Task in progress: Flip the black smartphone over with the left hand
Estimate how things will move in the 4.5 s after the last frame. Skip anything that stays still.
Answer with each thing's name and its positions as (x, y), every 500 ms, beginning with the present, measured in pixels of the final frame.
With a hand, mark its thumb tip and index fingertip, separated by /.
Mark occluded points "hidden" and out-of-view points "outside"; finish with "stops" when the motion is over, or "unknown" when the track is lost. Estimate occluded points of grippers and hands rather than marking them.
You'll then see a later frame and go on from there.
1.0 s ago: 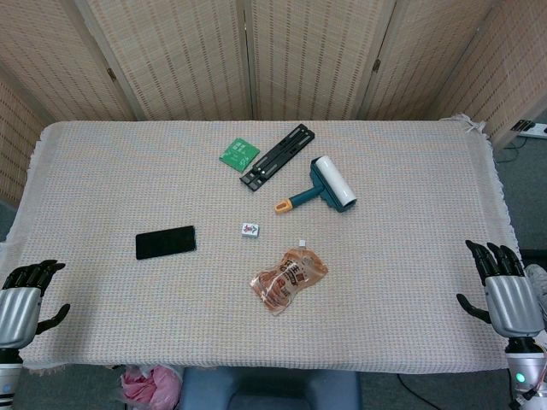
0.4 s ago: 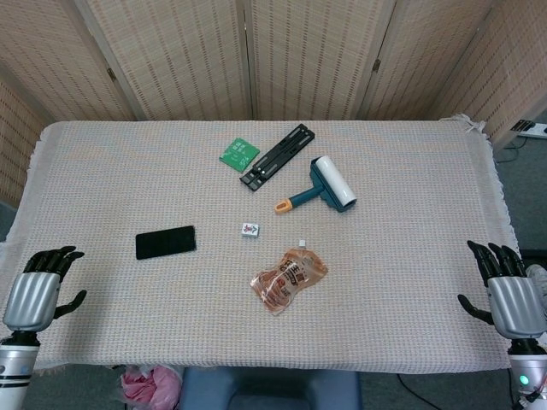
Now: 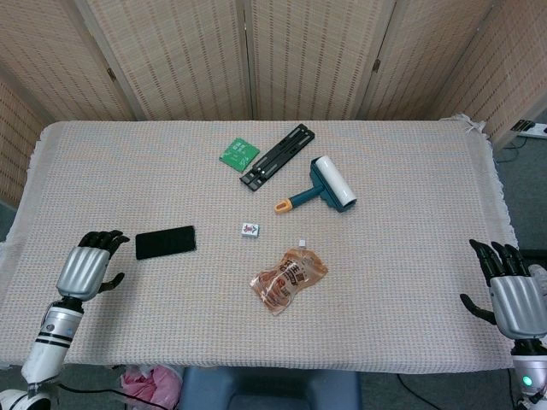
black smartphone with teal back: (166, 243) (166, 243) (166, 243) (166, 243) (166, 242) (165, 241) (162, 234) (153, 220) (148, 215) (146, 214)
left robot hand: (123, 274)/(129, 239) (147, 263)/(152, 226) (158, 261)/(161, 226) (161, 261)/(164, 229) (161, 260)/(164, 228) (160, 256)/(162, 227) (155, 248)/(156, 224) (144, 225)/(144, 214) (134, 208)/(133, 182) (115, 224)/(113, 188)
right robot hand: (462, 296)/(471, 240) (466, 293)/(476, 239) (469, 294)/(480, 238) (471, 294)/(482, 238) (472, 295)/(483, 239) (473, 296)/(485, 240) (474, 296)/(487, 240) (478, 297)/(491, 241) (478, 298)/(491, 241) (471, 298)/(481, 241)

